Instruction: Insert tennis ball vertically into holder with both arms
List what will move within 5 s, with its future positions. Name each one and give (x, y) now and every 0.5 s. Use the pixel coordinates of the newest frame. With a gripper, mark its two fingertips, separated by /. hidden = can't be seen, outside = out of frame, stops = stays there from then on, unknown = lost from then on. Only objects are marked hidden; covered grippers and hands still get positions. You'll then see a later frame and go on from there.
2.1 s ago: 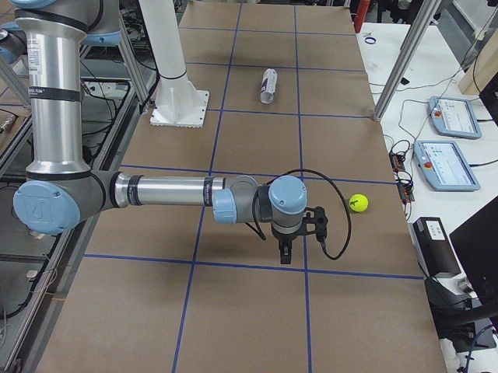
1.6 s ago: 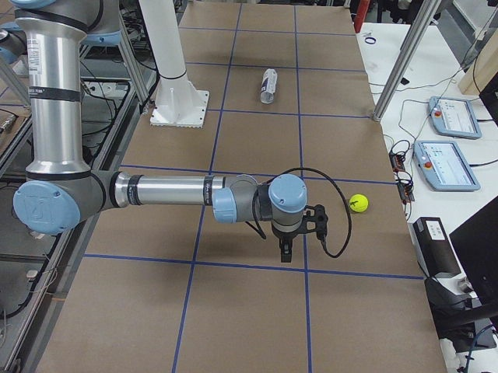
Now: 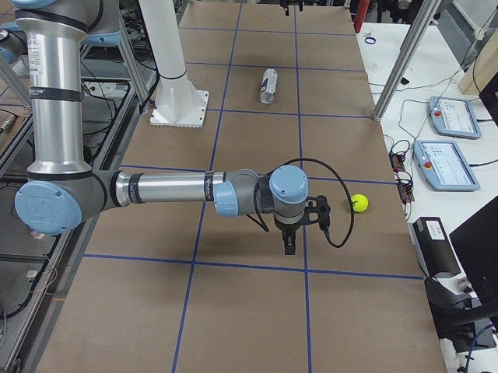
robot's left gripper: (299, 13)/(286, 17) (290, 38)/(274, 40) (283, 62)/(266, 65) (278, 77)/(261, 80) (280, 88)/(263, 91) (278, 92)/(261, 94) (277, 92)/(261, 94) (276, 93)/(259, 95) (272, 95)/(255, 97) stops

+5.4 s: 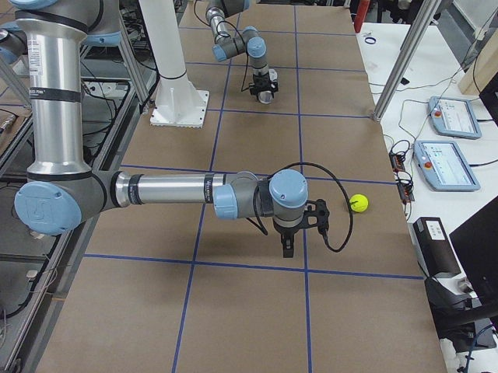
clear tennis ball can: (268, 86) (271, 78) (274, 70) (278, 68) (282, 73) (287, 78) (289, 83) (289, 86) stops
robot's left gripper: (272, 98)/(258, 99) (275, 94)/(262, 97) (281, 74)/(268, 82) (288, 58)/(276, 66) (290, 52)/(279, 57) (295, 60)/(285, 62) (296, 65)/(286, 69) (296, 68)/(286, 72) (296, 68)/(285, 73) (296, 67)/(284, 72) (301, 54)/(288, 59)
robot's right gripper: (286, 223)/(288, 250) (286, 223)/(288, 251) (287, 221)/(289, 248) (288, 219)/(290, 246) (288, 214)/(291, 241) stops

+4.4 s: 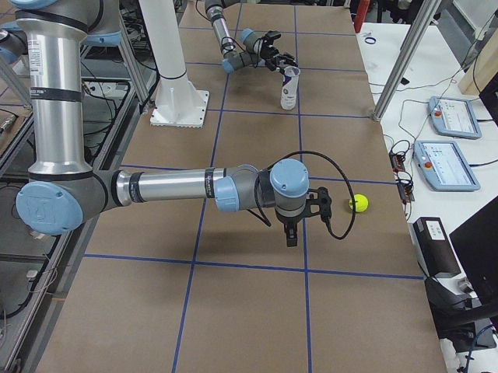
robot's left gripper: (296, 68)/(284, 73) (299, 58)/(287, 63) (310, 38)/(298, 44) (324, 30)/(316, 39) (317, 32)/(312, 39) (310, 37)/(303, 44) (305, 46)/(298, 54) stops
robot's right gripper: (289, 212)/(291, 239) (288, 212)/(291, 240) (297, 199)/(303, 225) (298, 180)/(301, 205) (297, 177)/(297, 201) (292, 180)/(293, 201) (287, 182)/(289, 202) (285, 182)/(289, 201) (282, 186)/(286, 204) (279, 187)/(283, 205) (277, 187)/(281, 205)

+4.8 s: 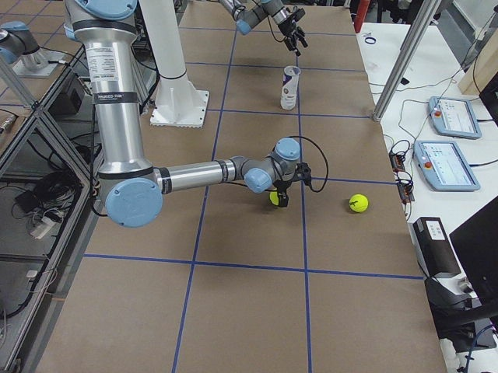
yellow tennis ball: (278, 197) (283, 187) (288, 176) (293, 165) (297, 154) (300, 147) (302, 144) (303, 142) stops
robot's left gripper: (306, 48)/(299, 56) (306, 49)/(299, 57) (305, 55)/(298, 63) (295, 65)/(286, 72) (283, 72)/(274, 79) (279, 82)/(269, 89) (281, 85)/(271, 93) (284, 87)/(274, 95) (286, 88)/(277, 97) stops
robot's right gripper: (277, 187)/(281, 206) (278, 187)/(281, 200) (285, 174)/(288, 187) (293, 157)/(297, 171) (298, 146)/(301, 160) (301, 139)/(304, 153) (303, 135)/(307, 149) stops

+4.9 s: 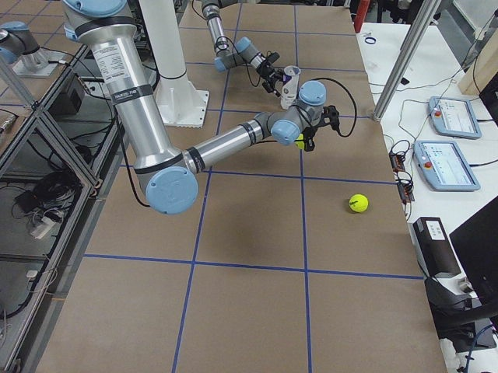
yellow tennis ball: (303, 141) (303, 141) (303, 141) (304, 137) (304, 115) (304, 94) (300, 77) (294, 62) (293, 61) (293, 67) (293, 72)
robot's right gripper: (304, 136)/(307, 149) (304, 136)/(307, 149) (304, 136)/(307, 149) (304, 135)/(307, 149) (304, 131)/(308, 145) (306, 99)/(308, 113) (301, 63)/(301, 75) (295, 58)/(295, 70) (294, 59)/(294, 70) (294, 58)/(294, 69) (294, 55)/(294, 70)

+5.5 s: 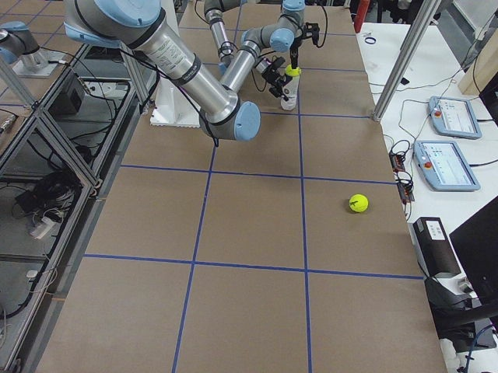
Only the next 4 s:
yellow tennis ball: (293, 72) (291, 85) (289, 98) stops
robot's right gripper: (293, 53)/(294, 69) (295, 51)/(296, 66) (298, 61)/(299, 64) (317, 80)/(317, 80) (343, 119)/(343, 119) (359, 162)/(360, 163) (357, 173)/(365, 186) (357, 189)/(368, 206) (354, 196)/(364, 211)

